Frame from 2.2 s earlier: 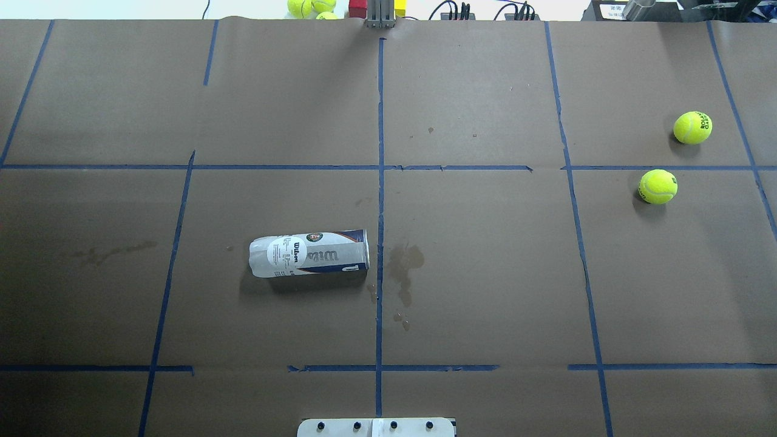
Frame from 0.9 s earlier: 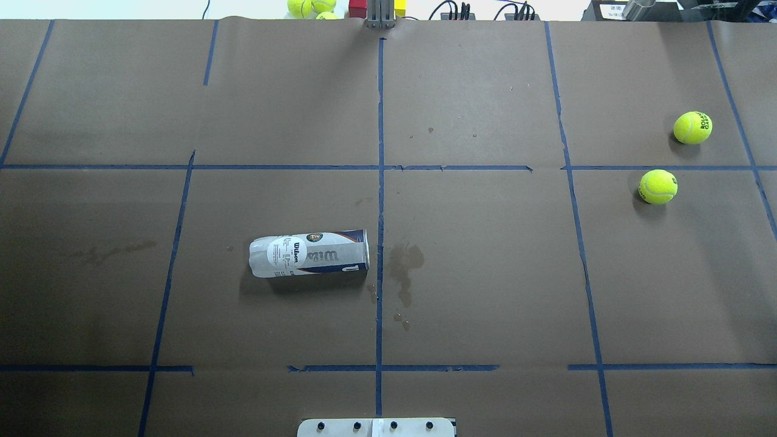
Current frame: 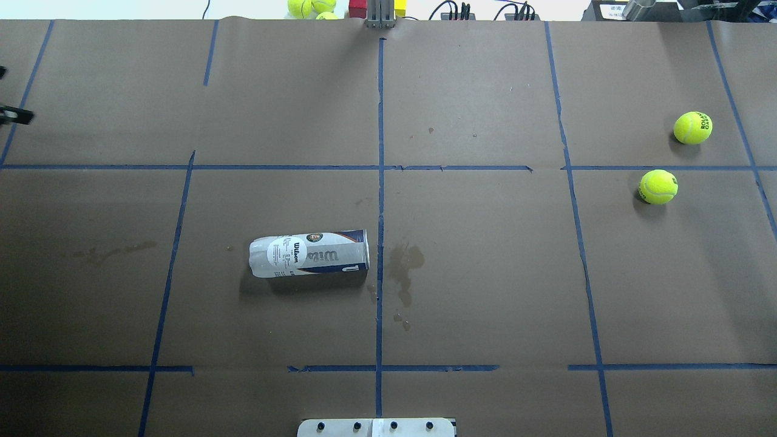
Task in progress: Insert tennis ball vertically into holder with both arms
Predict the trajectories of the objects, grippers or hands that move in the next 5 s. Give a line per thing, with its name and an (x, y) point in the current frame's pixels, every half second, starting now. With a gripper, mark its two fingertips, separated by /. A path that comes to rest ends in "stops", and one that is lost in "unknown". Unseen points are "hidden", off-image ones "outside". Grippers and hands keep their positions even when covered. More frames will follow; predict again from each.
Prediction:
robot's left gripper: (4, 74)/(29, 115) (139, 85)/(153, 130) (233, 122)/(248, 168) (294, 166)/(312, 214) (315, 192)/(330, 241) (330, 208)/(339, 256) (340, 220)/(347, 267) (346, 221)/(353, 267) (344, 230)/(350, 275) (344, 236)/(350, 280) (346, 236)/(352, 275)

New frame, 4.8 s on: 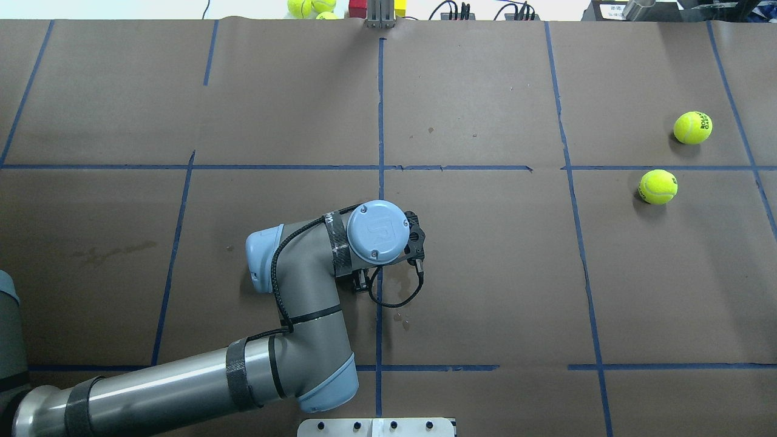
tennis ball can: hidden hidden hidden (392, 204) (425, 175) (458, 145) (414, 168) (414, 163) (402, 172) (392, 180) (385, 190)
robot's left gripper: (346, 236)/(352, 277) (349, 236)/(354, 272) (375, 209)/(382, 250) (419, 161)/(438, 207) (448, 138)/(477, 184) (428, 119)/(457, 163) (407, 125)/(434, 166) (395, 133)/(420, 171) (386, 140)/(410, 177) (378, 147)/(402, 183) (364, 157)/(390, 191)

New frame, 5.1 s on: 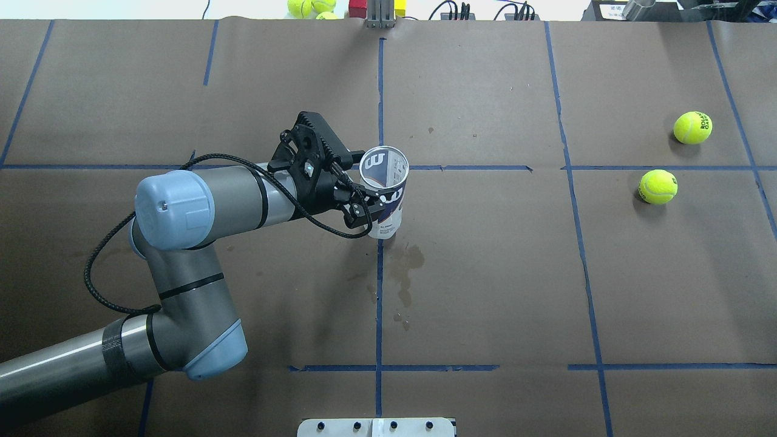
robot's left gripper: (364, 159)/(390, 192) (364, 163)/(390, 197) (363, 164)/(390, 199) (361, 164)/(391, 202) (368, 176)/(397, 215) (372, 183)/(401, 222) (372, 182)/(402, 220) (369, 177)/(399, 214) (369, 181)/(398, 218) stops

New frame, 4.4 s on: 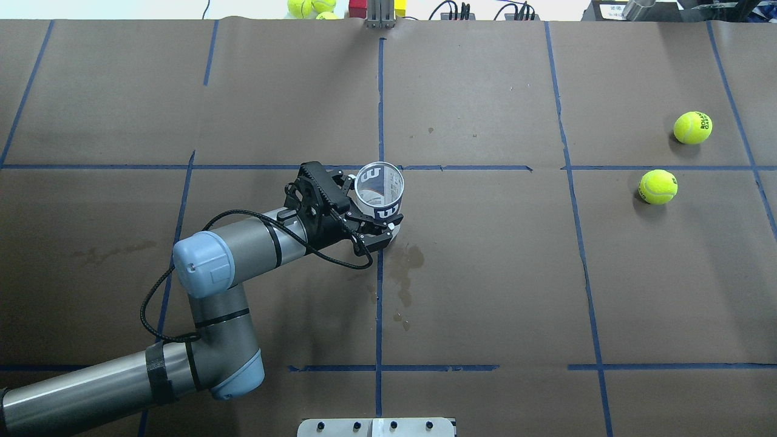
yellow tennis ball: (658, 187) (658, 187) (658, 187) (658, 187) (658, 187) (658, 187) (658, 187) (658, 187) (656, 186) (642, 180) (602, 156)
robot's right gripper: outside outside outside outside (764, 173)/outside (681, 159)/(719, 143) (648, 172)/(683, 153) (637, 188)/(670, 169) (635, 200)/(666, 182) (627, 191)/(649, 177) (588, 166)/(617, 154)

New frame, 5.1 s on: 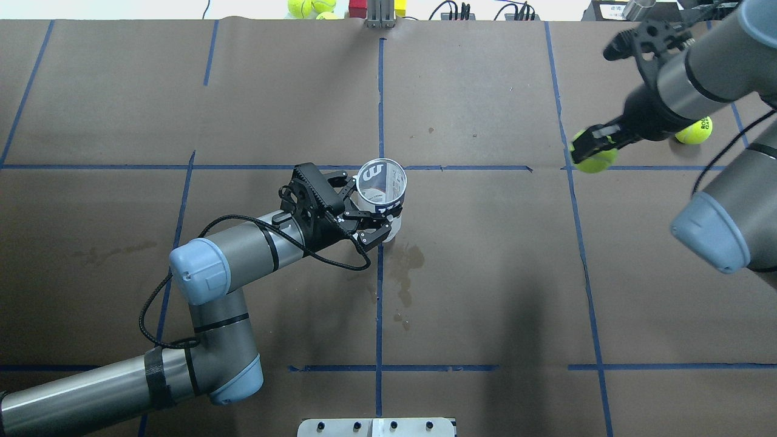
yellow tennis ball: (594, 151) (524, 147) (454, 144) (398, 140) (383, 136) (382, 147) (378, 164) (379, 198) (381, 222) stops
robot's right gripper: (571, 161)/(602, 151) (487, 156)/(525, 152) (409, 153)/(452, 151) (364, 138)/(408, 137) (360, 136)/(404, 135) (357, 148)/(400, 146) (353, 156)/(398, 153) (348, 160)/(407, 155) (350, 160)/(410, 155) (412, 133)/(470, 125) (526, 89)/(577, 72)

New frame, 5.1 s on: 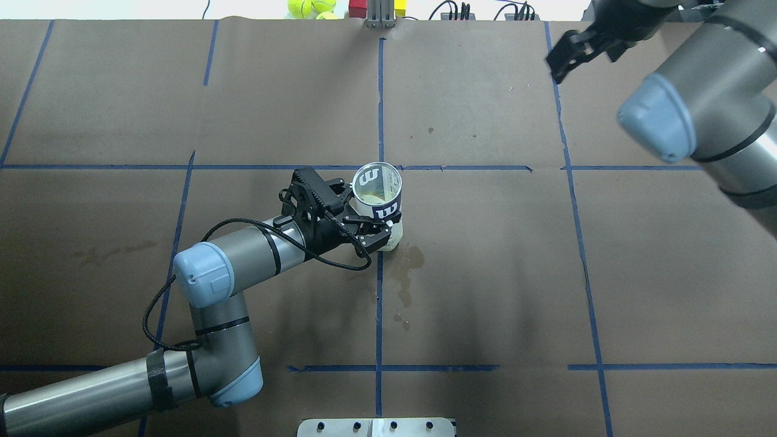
yellow tennis ball: hidden hidden (692, 127) (692, 127) (692, 127) (681, 120) (663, 106) (644, 92) (596, 95) (521, 122) (450, 158)
robot's right gripper: (550, 83)/(599, 63) (629, 75)/(667, 52) (663, 97)/(693, 73) (682, 125)/(710, 102) (682, 138)/(710, 115) (676, 148)/(704, 124) (675, 143)/(694, 126) (646, 114)/(667, 100) (578, 108)/(604, 100) (494, 141)/(529, 138) (416, 178)/(456, 176)

